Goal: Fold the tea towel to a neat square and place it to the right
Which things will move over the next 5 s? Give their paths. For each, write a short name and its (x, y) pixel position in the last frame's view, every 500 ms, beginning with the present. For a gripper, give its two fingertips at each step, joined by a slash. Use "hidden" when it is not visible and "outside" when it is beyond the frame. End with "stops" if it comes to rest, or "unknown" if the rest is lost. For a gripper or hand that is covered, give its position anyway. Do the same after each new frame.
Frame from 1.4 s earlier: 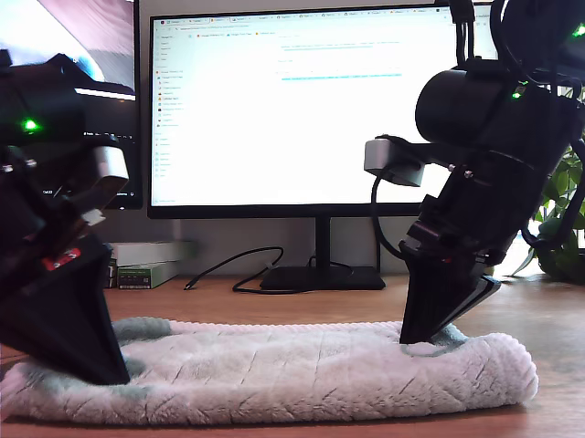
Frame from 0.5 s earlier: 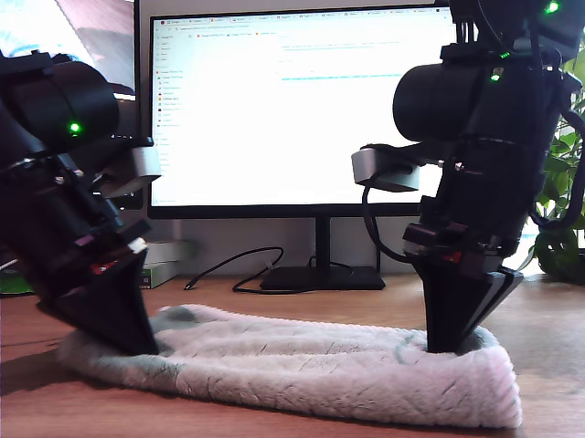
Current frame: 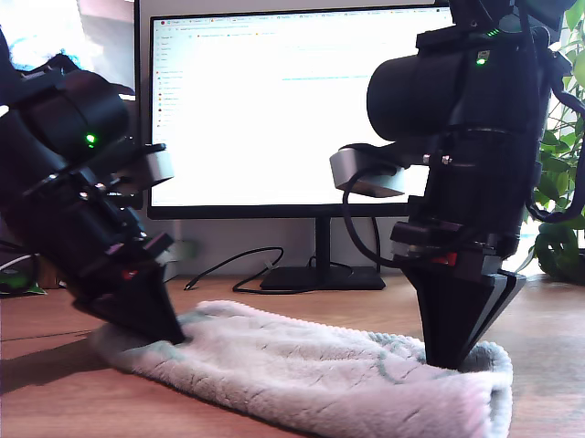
pale pink tea towel: (311, 369) (300, 371) (290, 373) (279, 374) (263, 373) stops
left gripper: (185, 339)/(176, 345) (215, 330)/(206, 336) (246, 321)/(236, 327) (273, 313)/(263, 320) (284, 312)/(275, 319) (267, 314)/(259, 318) (266, 303)/(258, 309) (260, 263)/(254, 269) (242, 206)/(236, 212) (204, 169)/(198, 176) (160, 146)/(152, 156)
right gripper: (430, 365)/(448, 370) (400, 382)/(418, 388) (370, 398)/(388, 406) (340, 412)/(359, 421) (314, 413)/(330, 421) (313, 410)/(329, 416) (311, 405)/(326, 412) (315, 375)/(329, 382) (320, 303)/(331, 310) (346, 253)/(355, 260) (400, 232)/(410, 241)

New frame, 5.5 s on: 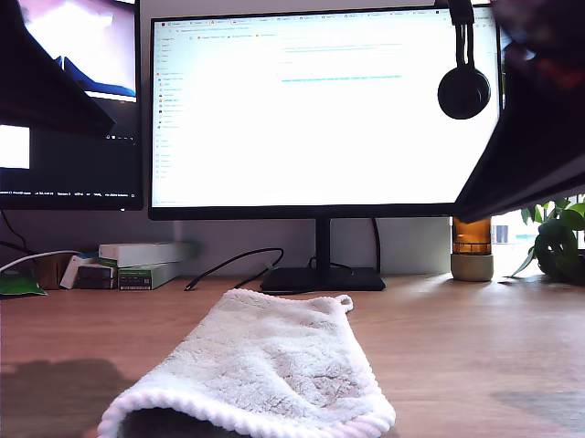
pale pink tea towel: (264, 369) (264, 369) (264, 369) (264, 369) (265, 370) (267, 372) (268, 373) (268, 372) (266, 370) (277, 364) (288, 355)
left gripper: (115, 123)/(106, 136) (117, 128)/(106, 144) (100, 262)/(61, 298) (132, 334)/(67, 395) (146, 393)/(80, 431) (144, 425)/(82, 436) (147, 430)/(90, 436) (149, 432)/(121, 436) (144, 406)/(130, 428) (181, 344)/(171, 374) (222, 281)/(215, 314)
right gripper: (454, 211)/(465, 222) (446, 192)/(456, 203) (433, 235)/(447, 253) (425, 282)/(444, 313) (423, 294)/(444, 328) (420, 291)/(441, 324) (414, 286)/(434, 319) (412, 285)/(432, 318) (363, 264)/(385, 309) (317, 278)/(322, 326) (292, 305)/(277, 352)

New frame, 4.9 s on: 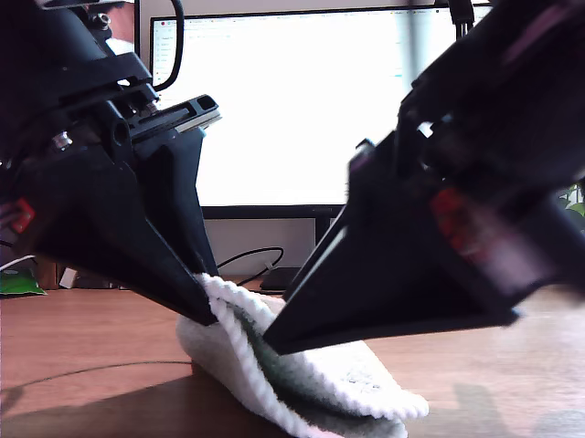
pale pink tea towel: (287, 358) (290, 344) (292, 330) (286, 345) (281, 353) (292, 354) (295, 330) (285, 330) (283, 334) (284, 340) (290, 346)
left gripper: (219, 288)/(212, 322) (232, 250)/(227, 284) (245, 212)/(242, 245) (195, 245)/(185, 287) (122, 287)/(104, 339) (110, 286)/(84, 343) (179, 235)/(175, 267) (201, 230)/(198, 251) (218, 245)/(216, 262) (212, 249)/(209, 265) (205, 249)/(201, 264)
right gripper: (284, 297)/(271, 345) (321, 337)/(304, 381) (358, 376)/(338, 416) (367, 371)/(350, 419) (393, 339)/(382, 401) (412, 307)/(406, 370) (368, 242)/(363, 271) (354, 255)/(348, 274) (349, 272)/(344, 287) (350, 287)/(346, 301) (356, 281)/(355, 295)

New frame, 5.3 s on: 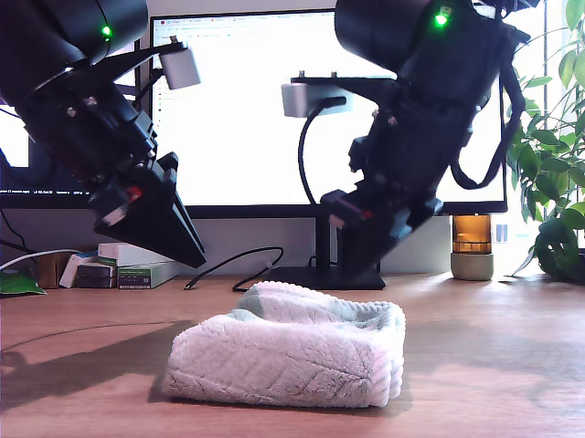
pale pink tea towel: (289, 348) (289, 348) (289, 348) (289, 348) (289, 348) (289, 348) (288, 350) (288, 346) (281, 343) (268, 344) (261, 344)
left gripper: (206, 252)/(202, 266) (205, 209)/(190, 224) (234, 255)/(218, 276) (244, 247)/(227, 272) (260, 264)/(240, 289) (267, 281)/(246, 304) (268, 294)/(243, 311) (275, 292)/(251, 298) (260, 291)/(245, 296) (237, 303)/(223, 309) (235, 304)/(209, 313)
right gripper: (344, 266)/(346, 280) (355, 226)/(383, 221) (389, 89)/(408, 99) outside outside outside outside outside outside outside outside

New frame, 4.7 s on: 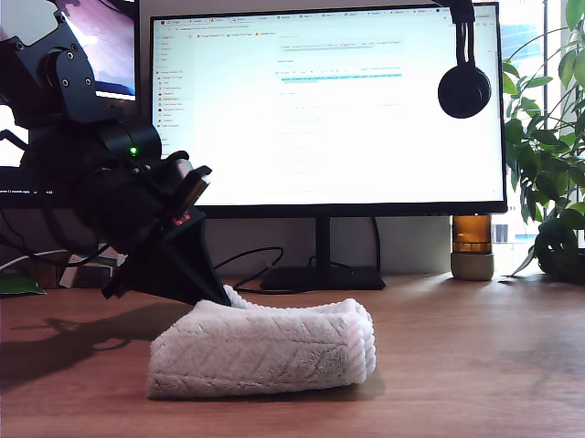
pale pink tea towel: (262, 344) (260, 345) (260, 345) (260, 345) (260, 345) (260, 345) (260, 345) (259, 345) (258, 346) (298, 331) (385, 321)
left gripper: (231, 305)/(218, 311) (237, 304)/(204, 315) (235, 288)/(203, 311) (184, 172)/(175, 180) (149, 73)/(143, 80) (141, 93)/(133, 102) (132, 113)/(124, 123) (124, 127)/(115, 139) (117, 117)/(108, 130) (113, 121)/(103, 133) (112, 124)/(101, 136)
right gripper: outside outside outside outside (384, 50)/(390, 58) (336, 138)/(343, 145) (289, 226)/(296, 233) (251, 301)/(260, 310) (256, 330)/(266, 338) (293, 324)/(304, 331) (369, 315)/(384, 323)

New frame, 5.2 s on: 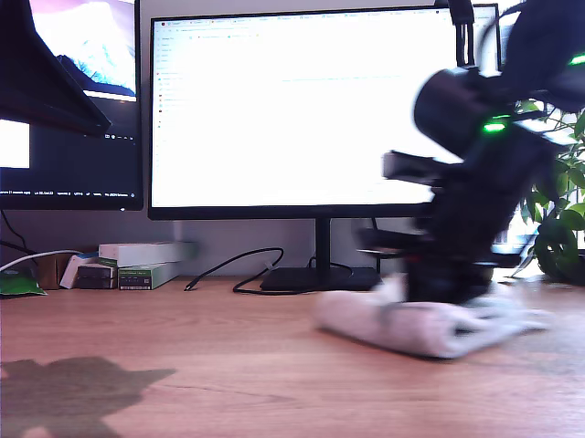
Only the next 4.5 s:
pale pink tea towel: (430, 318) (504, 323) (578, 328) (582, 331) stops
left gripper: (112, 124)/(101, 136) (114, 121)/(104, 133) (116, 119)/(107, 130) (118, 116)/(109, 127) (116, 105)/(106, 116) (108, 93)/(99, 104) outside outside outside outside

